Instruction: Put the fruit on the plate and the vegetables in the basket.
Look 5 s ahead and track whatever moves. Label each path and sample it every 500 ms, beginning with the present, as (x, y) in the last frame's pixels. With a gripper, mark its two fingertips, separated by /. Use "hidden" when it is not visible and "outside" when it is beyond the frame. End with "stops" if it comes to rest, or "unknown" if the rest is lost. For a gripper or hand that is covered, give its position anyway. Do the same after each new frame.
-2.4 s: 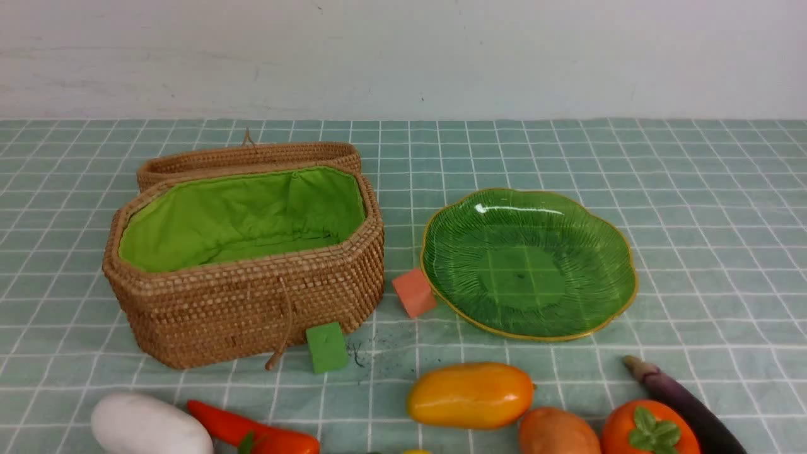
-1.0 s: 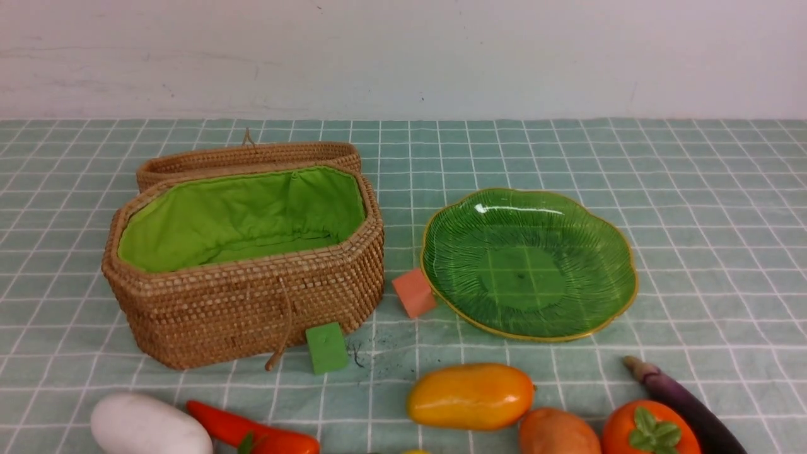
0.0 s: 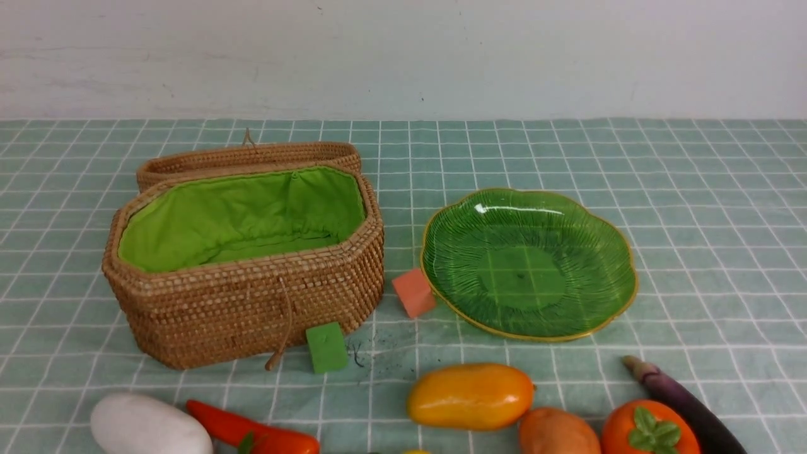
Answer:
white radish: (154, 430) (154, 430) (154, 430) (149, 435) (141, 393) (167, 295) (216, 179) (247, 260) hidden hidden hidden
red-orange carrot: (256, 434) (256, 434) (256, 434) (256, 434) (256, 434) (256, 434) (256, 434) (256, 434) (256, 434) (249, 440) (237, 383)
robot's left gripper: outside (34, 425)/(66, 401) (81, 448)/(143, 384) outside/(163, 408) (95, 448)/(149, 395) (102, 182)/(141, 124) (188, 201)/(218, 146) (149, 178)/(207, 143) (255, 401)/outside (293, 436)/outside (286, 453)/outside

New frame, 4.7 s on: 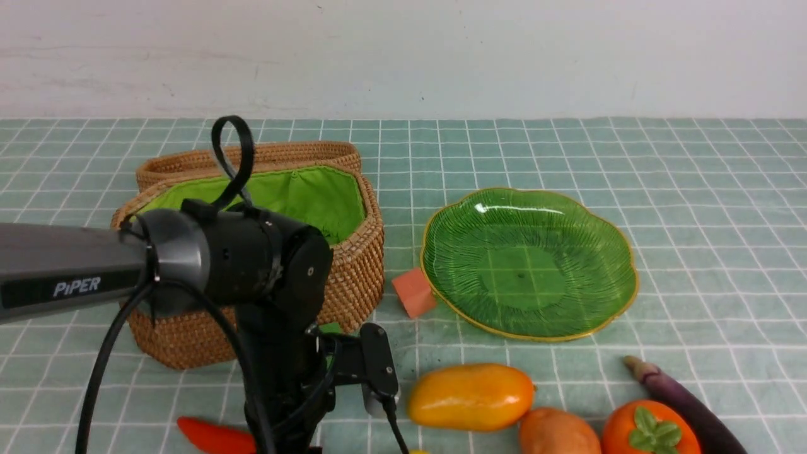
red-orange carrot: (246, 443) (232, 344) (218, 245) (247, 236) (270, 256) stops
robot's left gripper: (292, 450)/outside (300, 405)/(302, 444) (240, 155)/(257, 189) (253, 193)/(281, 237) (88, 125)/(129, 166) outside outside outside outside outside outside

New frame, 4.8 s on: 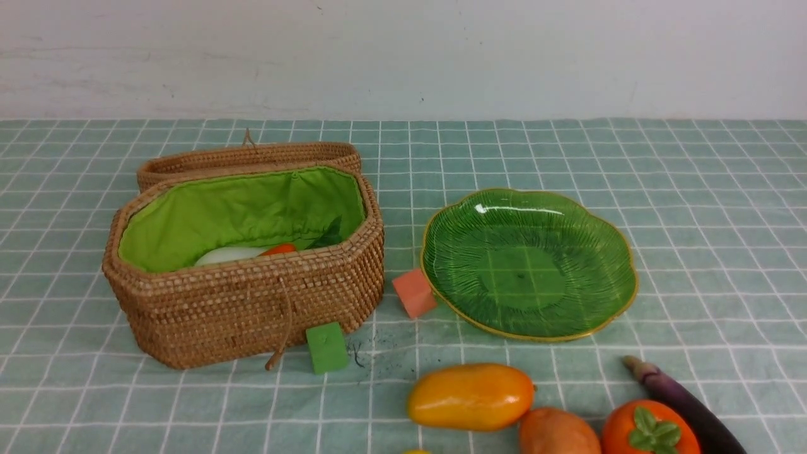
brown potato: (560, 439) (560, 439) (560, 439) (560, 439) (560, 439) (560, 439) (560, 440) (569, 430) (442, 281) (308, 200) (299, 221)
robot's right gripper: outside outside outside outside (637, 340)/(674, 336) (543, 433)/(614, 411) (527, 453)/(582, 431) (540, 435)/(589, 415) (442, 268)/(491, 257) (268, 154)/(312, 147) (343, 147)/(401, 126)

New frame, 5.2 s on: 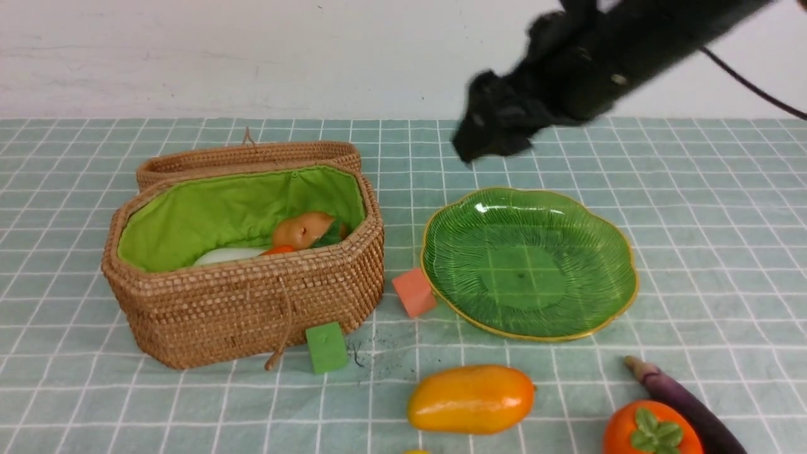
orange mango: (470, 399) (468, 397) (456, 401) (466, 354) (486, 288) (502, 231) (495, 234) stops
yellow lemon: (417, 453) (417, 453) (417, 453) (417, 453) (417, 453) (417, 453) hidden (402, 430) (452, 332) (495, 270) (493, 279)
robot's right gripper: (466, 164)/(524, 136) (501, 395)/(490, 328) (493, 436)/(480, 376) (480, 236)/(505, 197) (496, 243)/(535, 217) (459, 320)/(502, 293) outside outside (455, 281)/(502, 263) (475, 292)/(524, 281) (581, 286)/(632, 256)

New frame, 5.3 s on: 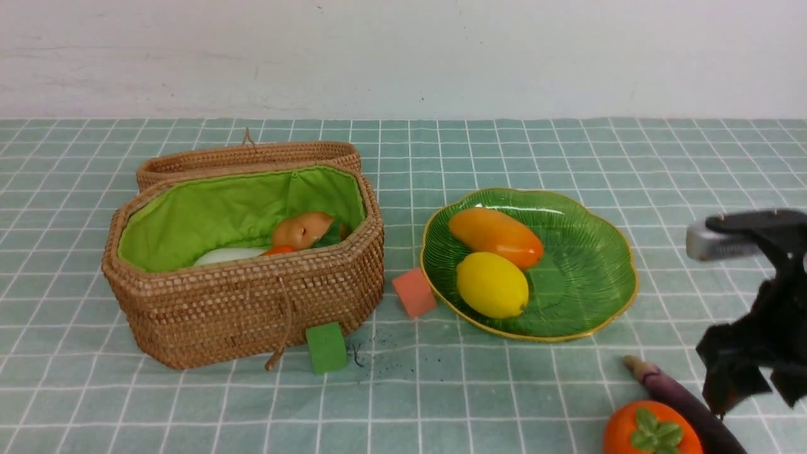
purple eggplant: (692, 412) (690, 413) (707, 417) (720, 368) (525, 270) (279, 164) (235, 174) (241, 213) (246, 245) stops
orange-red persimmon: (653, 436) (649, 438) (647, 439) (647, 439) (647, 439) (647, 439) (647, 439) (647, 439) (642, 419) (617, 319) (586, 247)
robot's right gripper: (710, 398)/(775, 387) (713, 441)/(778, 431) (697, 448)/(761, 443) (699, 437)/(743, 435) (444, 153)/(476, 134) (227, 176)/(259, 147) (264, 157)/(308, 113) (650, 353)/(698, 334) outside (611, 436)/(651, 442) (576, 244)/(612, 250)

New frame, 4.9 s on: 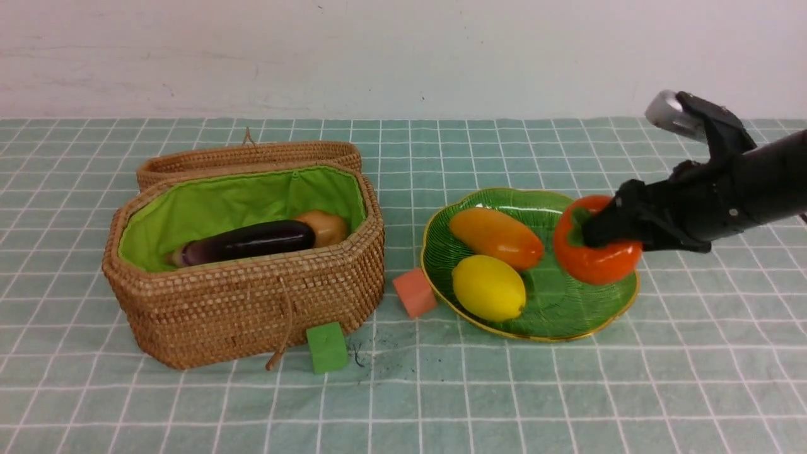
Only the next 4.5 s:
orange-red persimmon: (596, 240) (581, 265) (587, 271) stops
robot's right gripper: (587, 238)/(624, 244) (567, 253)/(615, 264) (661, 312)/(689, 314) (739, 437)/(739, 437) (800, 380)/(801, 380) outside outside stops

